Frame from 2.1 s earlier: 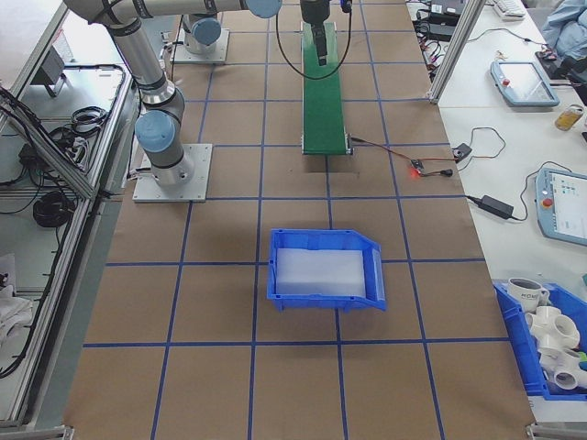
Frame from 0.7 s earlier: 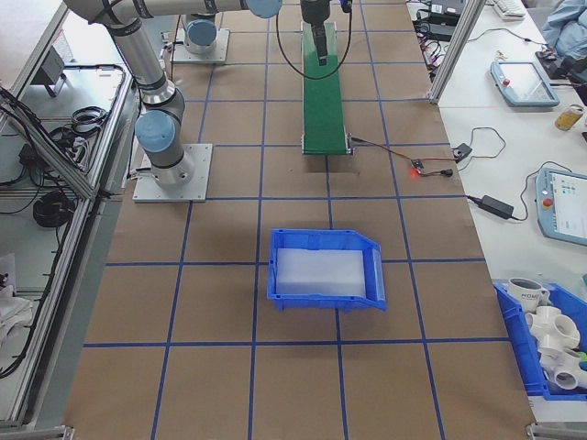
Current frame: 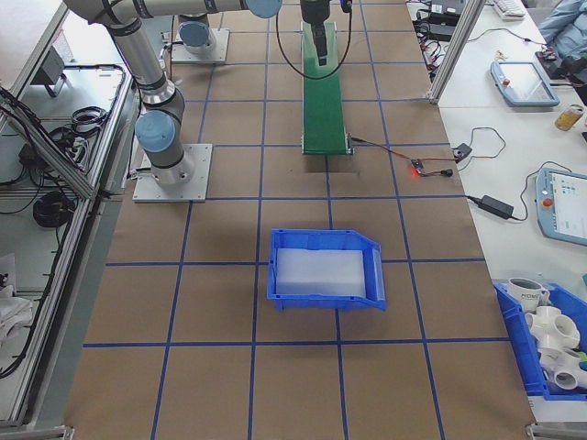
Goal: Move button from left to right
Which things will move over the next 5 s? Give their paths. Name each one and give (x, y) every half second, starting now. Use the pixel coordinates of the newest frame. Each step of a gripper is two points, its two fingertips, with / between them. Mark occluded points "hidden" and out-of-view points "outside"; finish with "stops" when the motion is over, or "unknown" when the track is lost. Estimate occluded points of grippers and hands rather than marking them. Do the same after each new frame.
right gripper: (323, 65)/(322, 58) (323, 65)/(322, 58) (323, 66)/(322, 59) (323, 69)/(322, 62) (324, 73)/(323, 65) (330, 94)/(329, 87) (336, 114)/(335, 107) (334, 112)/(333, 105) (333, 110)/(332, 103) (331, 112)/(331, 105) (329, 121)/(329, 114)

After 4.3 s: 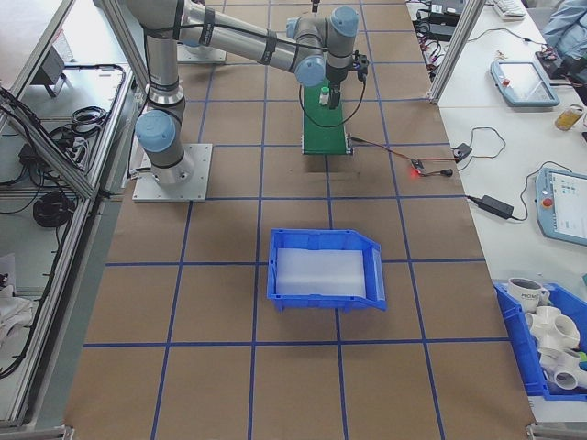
green push button: (325, 96) (325, 106) (325, 117) (327, 131) (332, 158) (336, 186) (337, 213) (333, 241) (330, 269) (328, 274) (327, 274)
right gripper: (332, 109)/(331, 102) (330, 118)/(329, 111) (328, 126)/(328, 119) (328, 140)/(328, 133) (334, 166)/(332, 159) (340, 192)/(337, 185) (340, 219)/(336, 212) (337, 246)/(332, 240) (333, 273)/(327, 268) (336, 274)/(323, 270) (334, 251)/(321, 245)

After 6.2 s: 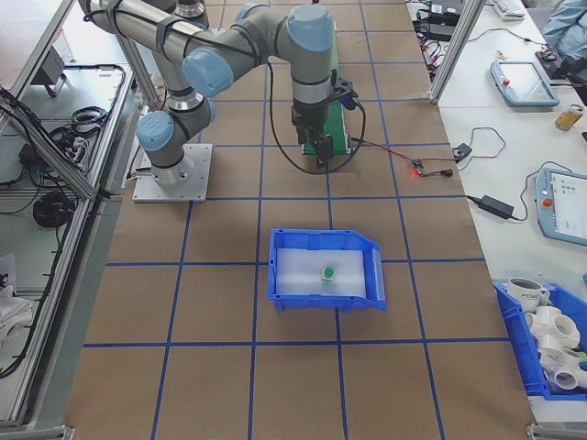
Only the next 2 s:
right gripper: (321, 168)/(317, 159) (315, 122)/(313, 113) (309, 75)/(309, 68) (308, 66)/(308, 58) (307, 66)/(307, 59)

